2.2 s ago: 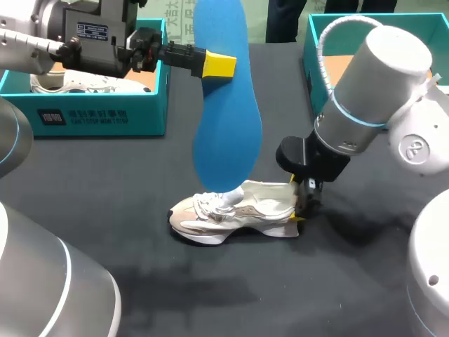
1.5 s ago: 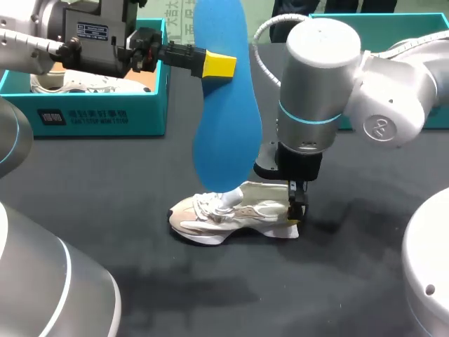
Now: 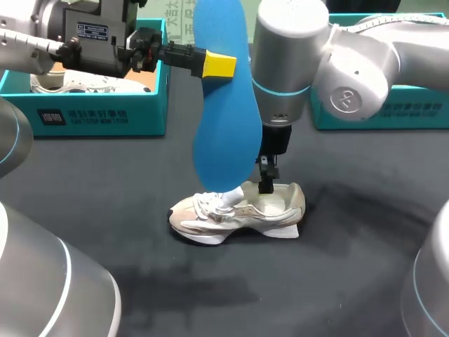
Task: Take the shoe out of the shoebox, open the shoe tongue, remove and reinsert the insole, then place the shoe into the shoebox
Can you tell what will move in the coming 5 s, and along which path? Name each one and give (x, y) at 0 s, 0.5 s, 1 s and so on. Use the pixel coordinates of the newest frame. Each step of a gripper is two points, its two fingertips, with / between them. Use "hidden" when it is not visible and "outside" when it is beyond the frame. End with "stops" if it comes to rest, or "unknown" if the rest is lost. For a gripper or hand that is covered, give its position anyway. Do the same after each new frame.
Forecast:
white and beige sneaker: (237, 213) (237, 213) (238, 212) (236, 208) (229, 202) (224, 199) (222, 199) (226, 210) (229, 222) (230, 225) (230, 226)
robot's right gripper: (263, 195)/(259, 164) (256, 202)/(251, 172) (253, 198)/(251, 185) (251, 192)/(251, 190) (248, 186)/(248, 184) (242, 190)/(243, 189) (243, 191)/(245, 189) (247, 208)/(249, 207) (244, 221)/(247, 221) (245, 228)/(248, 228) (243, 229)/(248, 229)

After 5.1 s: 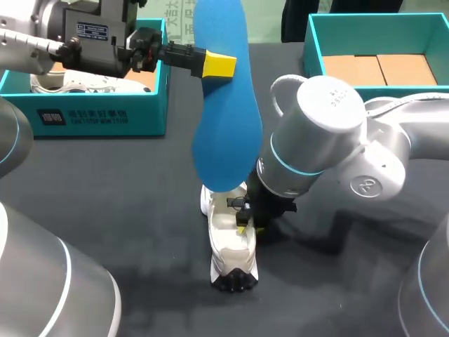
black and blue insole: (226, 95) (226, 95) (225, 90) (222, 75) (211, 71) (207, 82) (206, 99) (208, 107) (211, 120) (214, 129) (218, 136)
robot's left gripper: (236, 64)/(236, 64) (235, 64)/(236, 64) (235, 64)/(236, 64) (231, 55)/(231, 57) (219, 68)/(219, 72) (212, 72)/(212, 76) (209, 100)/(209, 104) (209, 114)/(209, 117) (209, 137)/(209, 139) (215, 148)/(215, 150) (221, 156)/(221, 158)
robot's right gripper: (241, 228)/(250, 228) (228, 210)/(264, 213) (253, 203)/(288, 205) (262, 176)/(293, 185) (279, 163)/(303, 178) (286, 157)/(307, 173) (287, 134)/(299, 158) (285, 128)/(292, 154) (286, 118)/(289, 148) (284, 115)/(287, 146) (261, 112)/(267, 143)

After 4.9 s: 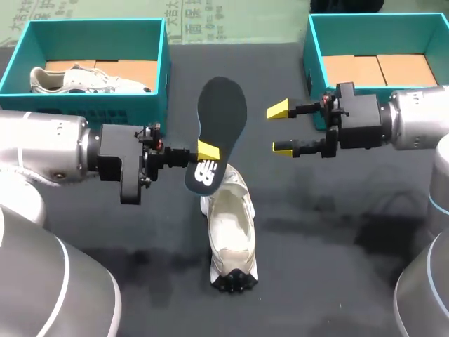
black and blue insole: (217, 135) (221, 138) (225, 142) (229, 145) (229, 145) (229, 146) (230, 145) (233, 150) (234, 158) (230, 165) (226, 173)
robot's left gripper: (219, 155)/(218, 156) (229, 162)/(228, 164) (235, 162)/(235, 163) (236, 161)/(236, 162) (236, 161)/(236, 162) (236, 161)/(236, 162) (236, 161)/(236, 164) (220, 136)/(212, 161) (192, 115)/(171, 138) (204, 101)/(175, 129) (232, 72)/(191, 94)
robot's right gripper: (267, 113)/(273, 144) (244, 117)/(250, 148) (233, 121)/(238, 147) (229, 128)/(231, 140) (228, 130)/(229, 135) (229, 131)/(230, 137) (231, 133)/(231, 136) (235, 139)/(235, 142) (235, 147)/(235, 149) (231, 154)/(231, 157) (226, 162)/(226, 165)

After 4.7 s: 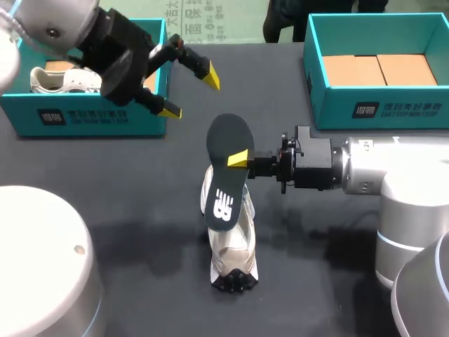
black and blue insole: (228, 171) (225, 173) (225, 173) (225, 173) (225, 173) (225, 173) (225, 173) (225, 173) (223, 170) (218, 171) (211, 173)
robot's left gripper: (216, 86)/(182, 112) (238, 78)/(193, 93) (248, 86)/(197, 87) (249, 95)/(200, 88) (229, 91)/(178, 91) (204, 93)/(156, 105) (194, 97)/(155, 119) (173, 101)/(147, 131) (175, 122)/(158, 154) (188, 126)/(183, 160) (202, 133)/(199, 160)
robot's right gripper: (229, 160)/(229, 162) (225, 162)/(226, 165) (225, 162)/(226, 165) (225, 162)/(226, 165) (225, 162)/(226, 165) (225, 162)/(226, 165) (225, 162)/(226, 165) (225, 162)/(226, 165) (225, 159)/(225, 162) (216, 159)/(216, 162) (210, 164)/(210, 167)

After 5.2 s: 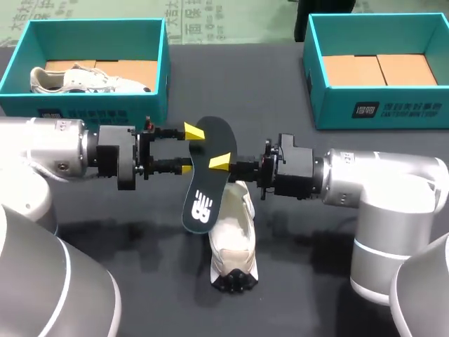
black and blue insole: (209, 174) (210, 174) (211, 174) (211, 175) (206, 178) (194, 183) (181, 189) (173, 199) (167, 225) (165, 212) (160, 213)
robot's left gripper: (204, 136)/(201, 160) (209, 142)/(207, 157) (213, 146)/(211, 156) (215, 149)/(214, 155) (215, 151)/(214, 153) (209, 152)/(209, 154) (193, 165)/(192, 167) (178, 171)/(177, 174) (187, 210)/(186, 213) (186, 205)/(185, 208) (185, 215)/(183, 218)
robot's right gripper: (210, 162)/(210, 165) (211, 162)/(211, 165) (212, 161)/(212, 164) (211, 162)/(211, 165) (212, 160)/(212, 165) (224, 153)/(228, 176) (237, 151)/(244, 174) (242, 166)/(256, 174) (252, 197)/(263, 190) (257, 203)/(265, 188) (266, 233)/(271, 207)

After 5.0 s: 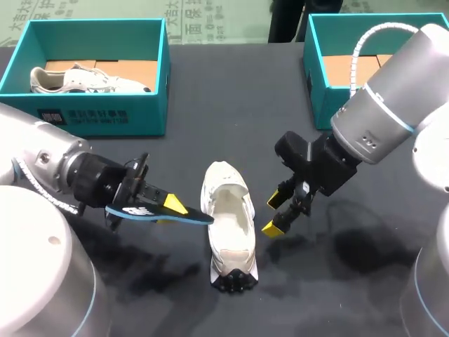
black and blue insole: (160, 213) (166, 214) (184, 227) (203, 239) (211, 247) (218, 257) (219, 256) (222, 245) (230, 242) (234, 241) (235, 240)
robot's left gripper: (185, 215)/(183, 218) (188, 215)/(187, 218) (200, 228)/(199, 231) (220, 233)/(219, 236) (222, 239)/(222, 241) (227, 245)/(227, 248) (228, 245)/(227, 247) (232, 238)/(232, 240) (238, 238)/(237, 240) stops
robot's right gripper: (266, 233)/(271, 207) (271, 238)/(272, 208) (270, 245)/(273, 213) (273, 246)/(274, 212) (264, 255)/(264, 219) (257, 258)/(258, 222) stops

